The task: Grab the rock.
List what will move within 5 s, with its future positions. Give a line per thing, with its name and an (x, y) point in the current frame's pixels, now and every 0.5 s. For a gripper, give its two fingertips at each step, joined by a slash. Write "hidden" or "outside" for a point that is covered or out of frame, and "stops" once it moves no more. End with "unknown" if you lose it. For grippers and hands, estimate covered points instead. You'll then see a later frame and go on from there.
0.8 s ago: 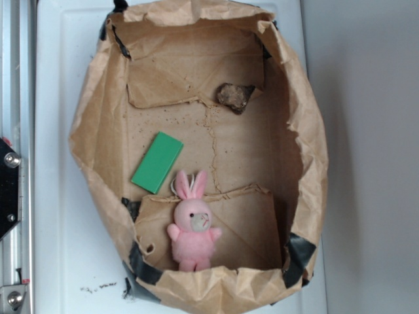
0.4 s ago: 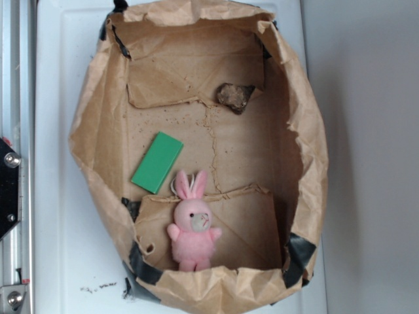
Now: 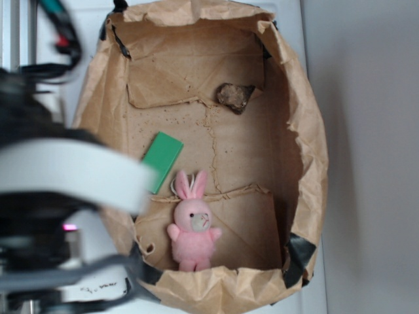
black robot gripper: (7, 226)/(56, 226) (92, 177)/(140, 175) (178, 128)/(225, 124) (210, 105)/(256, 100) (209, 105)/(255, 99) (206, 97)/(252, 91) (211, 85)/(257, 78) (220, 89)/(264, 82) (225, 94)/(267, 86) (224, 99)/(265, 91) (224, 101)/(252, 95)

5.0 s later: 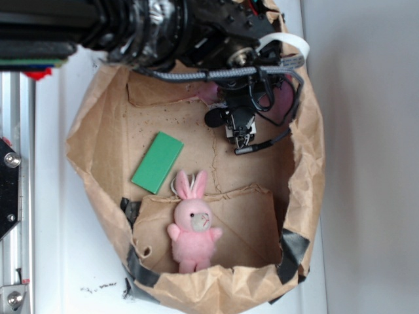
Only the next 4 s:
black robot gripper: (224, 101)/(252, 95) (223, 95)/(251, 90) (213, 67)/(244, 65) (199, 64)/(233, 61) (185, 60)/(223, 57) (172, 81)/(213, 79) (159, 119)/(204, 118) (169, 134)/(214, 134) (193, 134)/(239, 134)

